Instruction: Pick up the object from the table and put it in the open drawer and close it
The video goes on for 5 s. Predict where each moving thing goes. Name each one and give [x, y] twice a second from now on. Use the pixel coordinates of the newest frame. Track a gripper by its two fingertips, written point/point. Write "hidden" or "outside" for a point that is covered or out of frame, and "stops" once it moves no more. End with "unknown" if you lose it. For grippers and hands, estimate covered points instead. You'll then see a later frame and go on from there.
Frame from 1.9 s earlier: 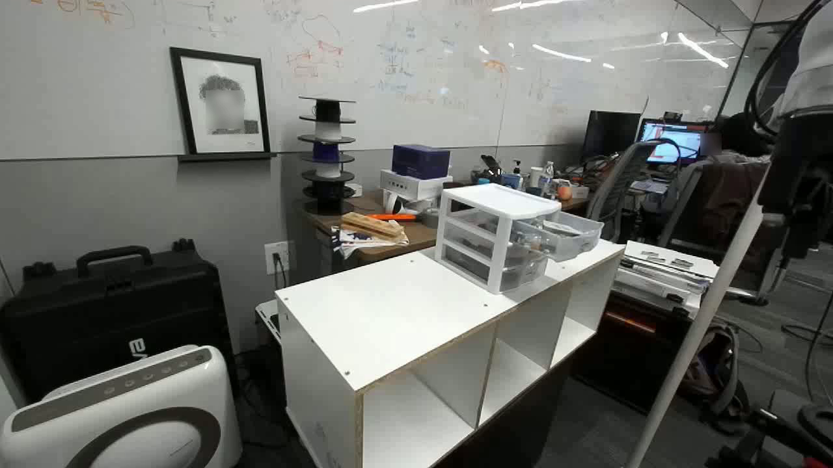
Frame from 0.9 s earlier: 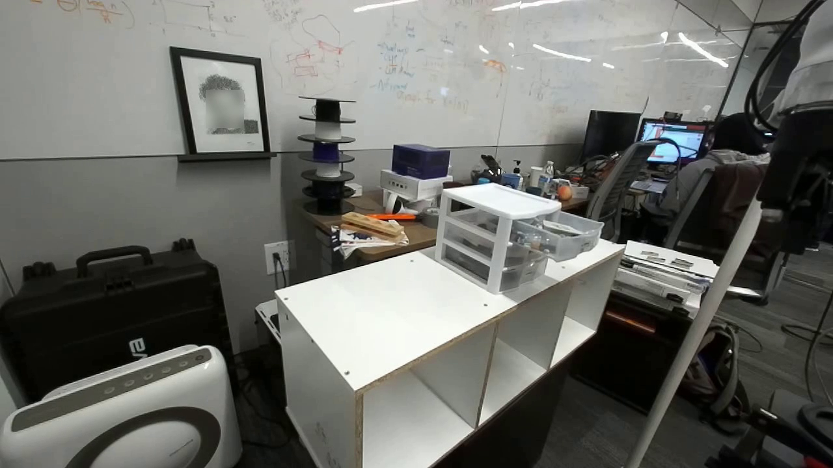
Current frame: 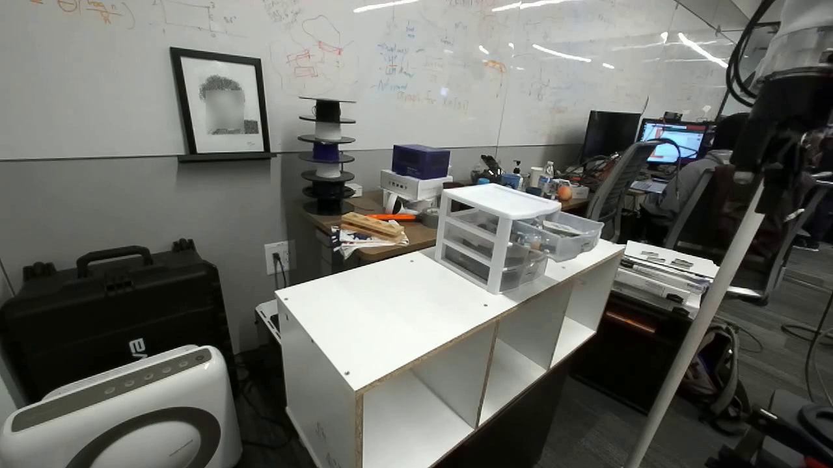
gripper: [764, 213]/[739, 204] [747, 203]/[728, 195] [747, 204]/[729, 195] [723, 196]/[701, 188] [683, 190]/[661, 184] [627, 199]/[603, 195] [599, 214]/[576, 213] [579, 228]/[556, 229] [558, 235]/[537, 238] [555, 248]/[535, 252] [550, 251]/[542, 252]

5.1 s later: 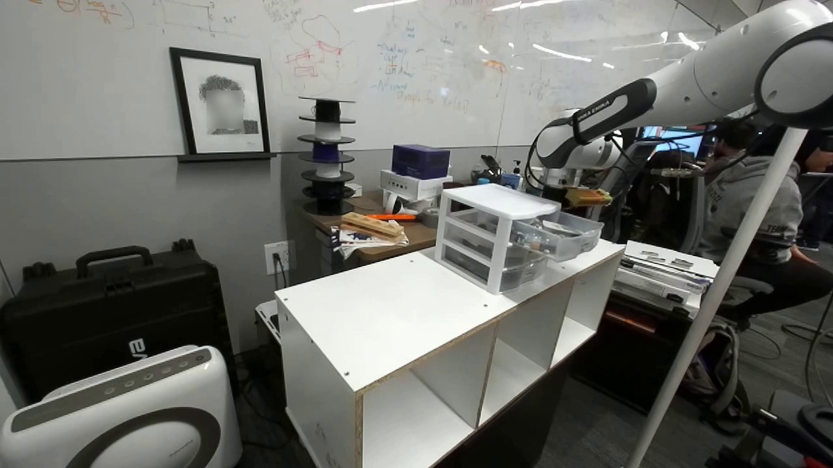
small dark object: hidden hidden [553, 225] [564, 197] [565, 210] [567, 222] [569, 233] stops
gripper: [549, 251]/[543, 252] [549, 251]/[545, 252] [558, 230]/[553, 231] [571, 201]/[567, 201] [567, 203]/[564, 203] [566, 227]/[564, 229] [572, 230]/[568, 237] [583, 204]/[575, 210] [620, 201]/[608, 205] [647, 232]/[631, 237] [635, 242]/[620, 250]

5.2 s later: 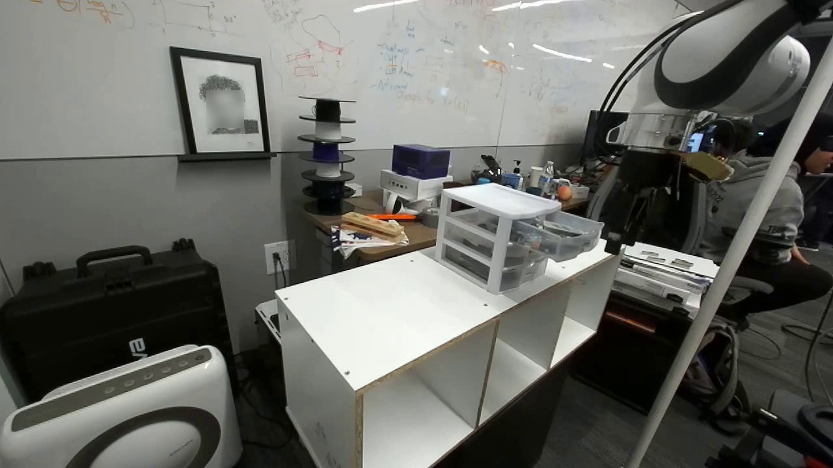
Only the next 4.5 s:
clear plastic drawer: [557, 230] [556, 230] [551, 229] [546, 228] [532, 224] [517, 220] [502, 216] stops
gripper: [626, 245]/[611, 254] [606, 258]/[600, 263] [595, 254]/[594, 255] [592, 254]/[590, 255] [575, 241]/[573, 242] [550, 225]/[547, 226] [554, 224]/[550, 225] [575, 206]/[570, 207] [619, 187]/[607, 188] [678, 198]/[663, 201]

